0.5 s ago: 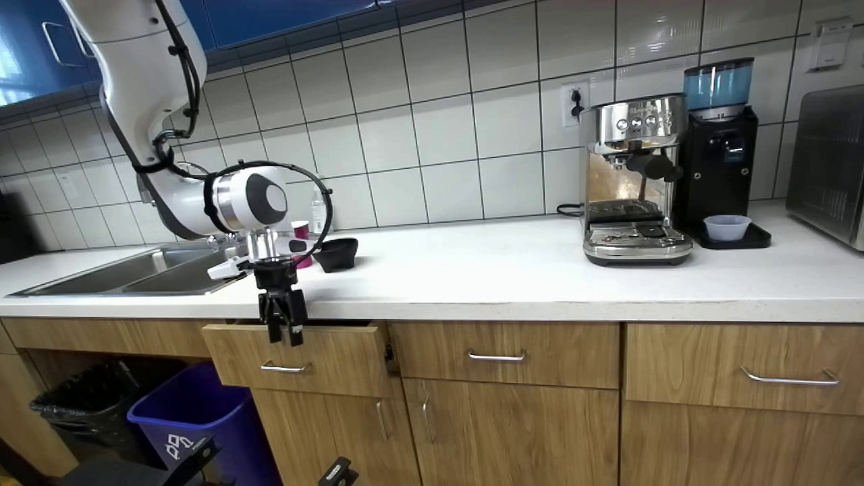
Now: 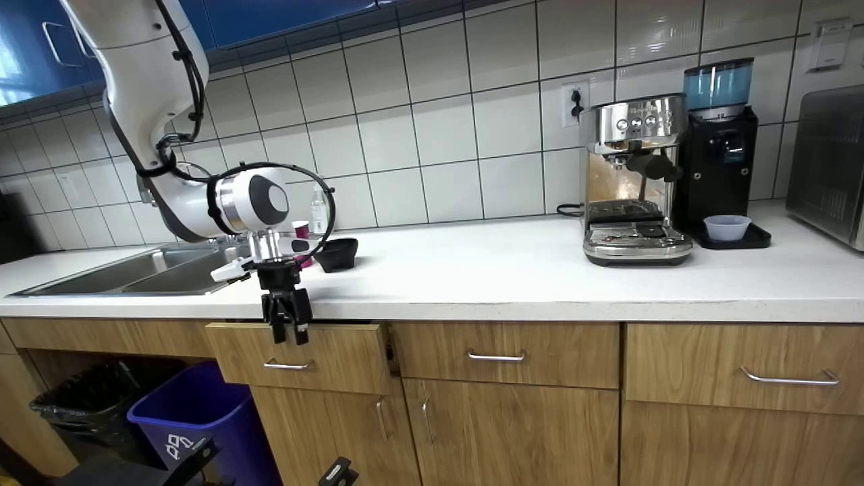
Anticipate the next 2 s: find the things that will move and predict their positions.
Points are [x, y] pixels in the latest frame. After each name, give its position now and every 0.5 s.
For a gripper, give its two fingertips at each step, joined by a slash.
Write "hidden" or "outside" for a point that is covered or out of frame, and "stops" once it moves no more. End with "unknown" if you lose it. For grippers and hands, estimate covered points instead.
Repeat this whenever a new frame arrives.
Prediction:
gripper: [302, 344]/[281, 343] [302, 343]/[281, 342] [304, 345]/[282, 340] [300, 335]/[277, 328] [291, 319]/[267, 312]

